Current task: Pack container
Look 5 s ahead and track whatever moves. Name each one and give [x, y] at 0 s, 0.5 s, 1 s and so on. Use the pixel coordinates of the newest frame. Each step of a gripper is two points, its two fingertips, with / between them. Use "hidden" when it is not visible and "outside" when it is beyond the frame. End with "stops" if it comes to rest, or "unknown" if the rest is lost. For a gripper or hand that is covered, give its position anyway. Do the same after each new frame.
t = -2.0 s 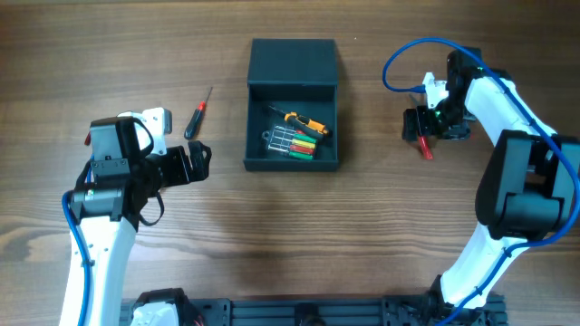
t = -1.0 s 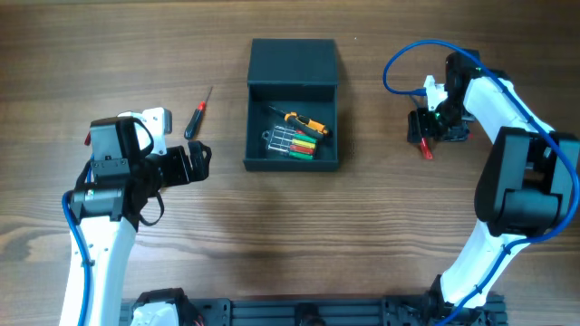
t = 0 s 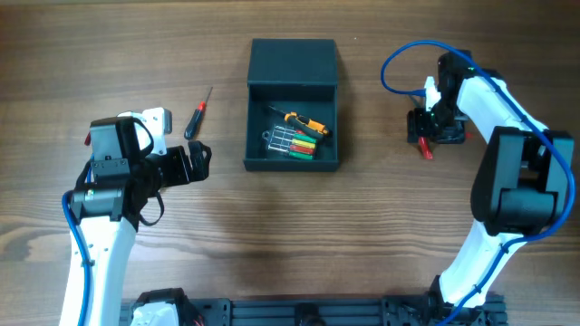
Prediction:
red-handled snips: [437, 129] [437, 129] [439, 125] [442, 119] [415, 99] [290, 95] [286, 108] [293, 111] [300, 113] [300, 119] [302, 123]
robot's right gripper: [409, 140]/[437, 141] [413, 140]/[425, 141] [418, 140]/[420, 140] [416, 144]/[420, 145] [411, 99]/[415, 98] [298, 124]/[299, 120] [292, 132]/[293, 129] [301, 138]/[302, 135] [307, 135]/[309, 133] [302, 143]/[312, 126] [297, 143]/[316, 117]

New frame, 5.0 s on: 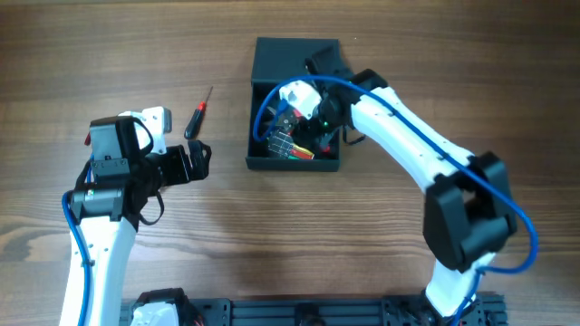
robot's left gripper: [167, 156]/[209, 151] [130, 139]/[182, 132] [141, 137]/[188, 141] [166, 134]/[207, 149] [174, 160]/[213, 173] [171, 162]/[208, 174] [171, 167]/[208, 177] [175, 168]/[207, 177] [184, 171]/[198, 175] [189, 173]/[193, 174] [191, 173]/[191, 173]
robot's right gripper: [297, 143]/[316, 117] [377, 25]/[431, 11] [415, 33]/[469, 38] [441, 31]/[497, 39] [443, 31]/[500, 40] [442, 33]/[499, 42] stops

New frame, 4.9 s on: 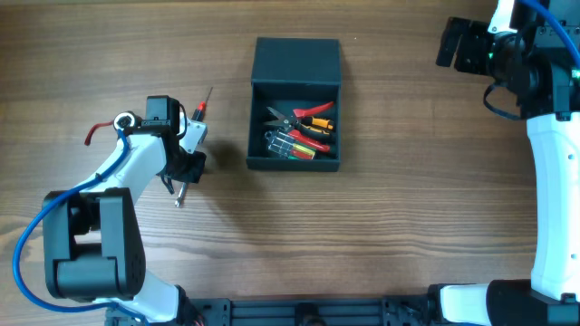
silver L-shaped socket wrench: [187, 179] [187, 184] [195, 156] hidden hidden [295, 132] stops
robot's left gripper: [191, 173]/[191, 173] [192, 178]/[192, 179] [203, 147]/[203, 147] [290, 93]/[290, 93] [306, 102]/[306, 102] [307, 121]/[308, 122] [302, 120]/[311, 139] [297, 98]/[309, 125] [189, 57]/[234, 78] [168, 94]/[209, 99] [180, 113]/[217, 121]

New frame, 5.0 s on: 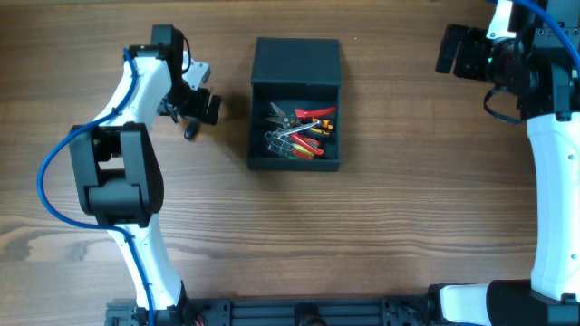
robot's left gripper: [180, 113]/[217, 121] [176, 121]/[213, 130] [183, 119]/[220, 129] [185, 119]/[222, 128] [185, 121]/[222, 129] [186, 125]/[218, 132] [194, 125]/[211, 129] [198, 126]/[206, 128] [199, 128]/[204, 129] [199, 130]/[203, 131] [228, 86]/[232, 89]

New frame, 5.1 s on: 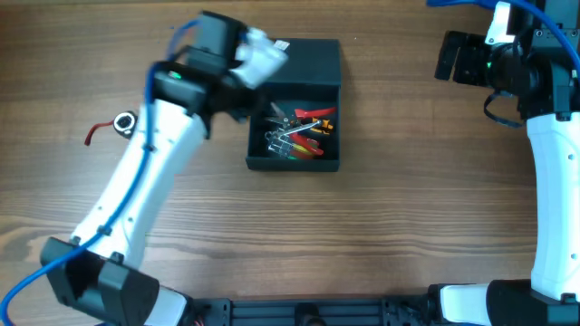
robot's left gripper: [255, 86]/[259, 90] [296, 107]/[297, 112] [275, 110]/[277, 114] [271, 98]/[283, 130] [269, 89]/[285, 129] [121, 68]/[174, 69] [99, 132]/[134, 103] [114, 137]/[146, 111] [112, 128]/[143, 102] [116, 135]/[147, 109] [122, 137]/[147, 116]
robot's right gripper: [442, 53]/[499, 61] [442, 56]/[498, 64] [442, 56]/[498, 64] [442, 56]/[498, 64] [441, 57]/[498, 65] [441, 59]/[498, 67] [440, 61]/[496, 69] [438, 69]/[494, 76] [438, 73]/[494, 81] stops

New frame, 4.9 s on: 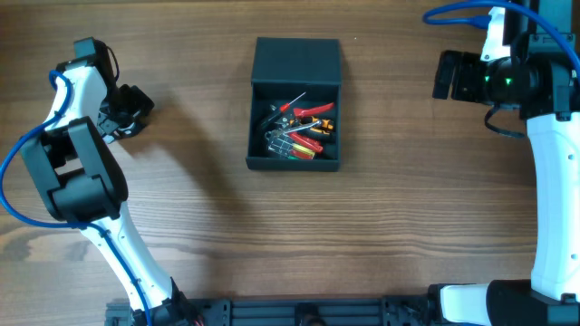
small tape measure with red strap: [128, 125] [128, 125] [131, 123] [132, 123] [137, 112] [148, 84] [248, 87] [288, 98] [288, 114] [288, 120] [285, 120]
robot's left gripper: [120, 137]/[147, 115] [123, 137]/[146, 117] [126, 134]/[144, 120] [127, 134]/[143, 120] [127, 135]/[143, 121] [136, 89]/[158, 79] [258, 56]/[276, 76] [283, 79]/[295, 99] [282, 104]/[293, 121] [279, 108]/[295, 134] [273, 96]/[295, 131]

